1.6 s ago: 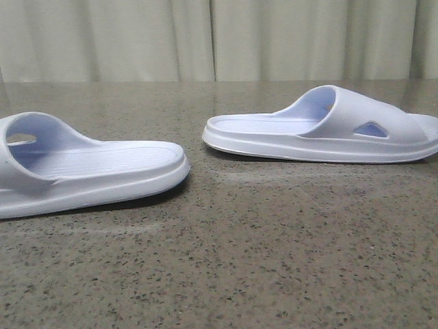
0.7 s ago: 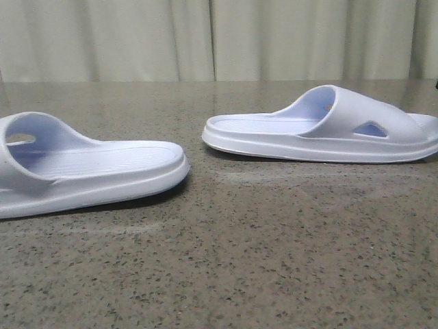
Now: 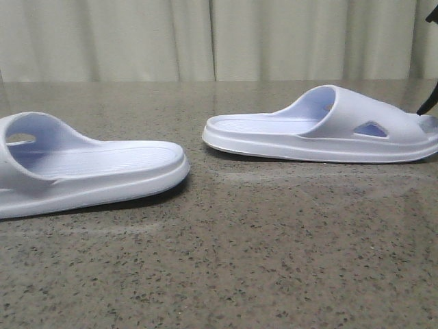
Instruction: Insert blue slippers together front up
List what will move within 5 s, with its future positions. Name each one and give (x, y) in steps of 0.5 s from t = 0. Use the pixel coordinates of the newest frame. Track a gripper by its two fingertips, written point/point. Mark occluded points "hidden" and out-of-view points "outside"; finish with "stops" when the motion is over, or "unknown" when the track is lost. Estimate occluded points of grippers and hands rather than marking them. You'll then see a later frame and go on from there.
pale blue slipper: (324, 130) (324, 130) (325, 128) (325, 121) (327, 118) (333, 101) (337, 85) (340, 81) stops
right gripper: (418, 114)/(437, 139) (415, 116)/(437, 141) (414, 121)/(436, 143) (417, 134)/(433, 146) (422, 122)/(435, 135) (435, 75)/(437, 88) outside outside outside outside outside

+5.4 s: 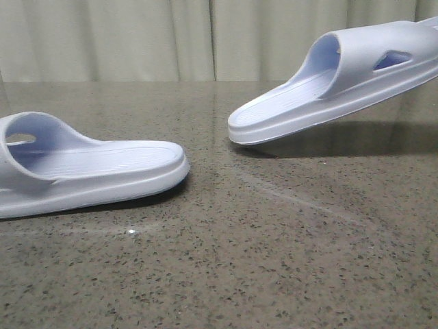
pale blue slipper: (81, 169) (81, 169) (81, 169) (81, 169) (81, 164) (82, 153) (85, 145) (92, 121) (94, 84) (97, 48) (103, 38)
pale blue slipper: (341, 83) (341, 83) (341, 83) (341, 83) (341, 83) (341, 83) (341, 83) (341, 83) (328, 70) (315, 57) (281, 38)

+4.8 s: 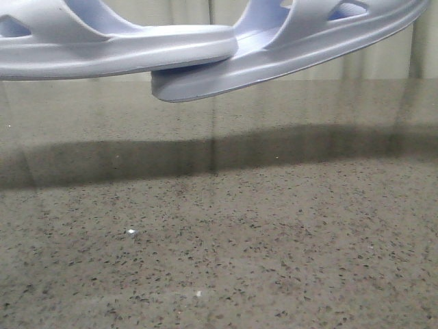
pale blue slipper: (101, 41) (107, 30) (109, 18) (92, 11) (62, 7) (32, 4) (36, 5) (87, 14) (113, 45) (121, 72) (123, 81)
pale blue slipper: (290, 40) (260, 34) (227, 36) (188, 26) (154, 18) (135, 17) (134, 19) (158, 28) (182, 67) (183, 98) (183, 109)
right gripper: outside outside outside outside outside outside outside outside (276, 21)/(295, 31) (273, 61)/(291, 70) (274, 76)/(291, 85)

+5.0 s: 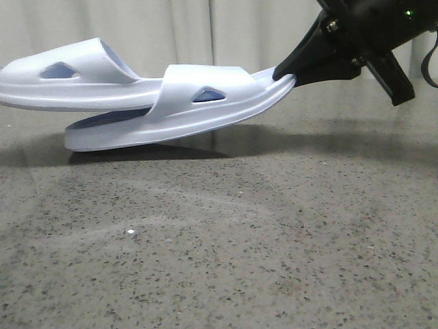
pale blue slipper: (123, 82) (124, 83) (126, 86) (127, 90) (130, 96) stops
pale blue slipper: (183, 110) (183, 111) (182, 115) (181, 118) (183, 123) (184, 127) stops
left gripper: outside outside outside outside (11, 69)/(0, 97) (11, 68)/(0, 96) (9, 69)/(0, 95) (6, 62)/(0, 88) (6, 49)/(0, 75) outside outside
right gripper: (274, 77)/(292, 86) (274, 83)/(292, 92) (274, 90)/(291, 99) (273, 95)/(290, 104) (264, 91)/(292, 112) (263, 89)/(296, 116) (273, 90)/(303, 114) (288, 74)/(319, 95) (301, 37)/(333, 55) (309, 14)/(342, 32) outside

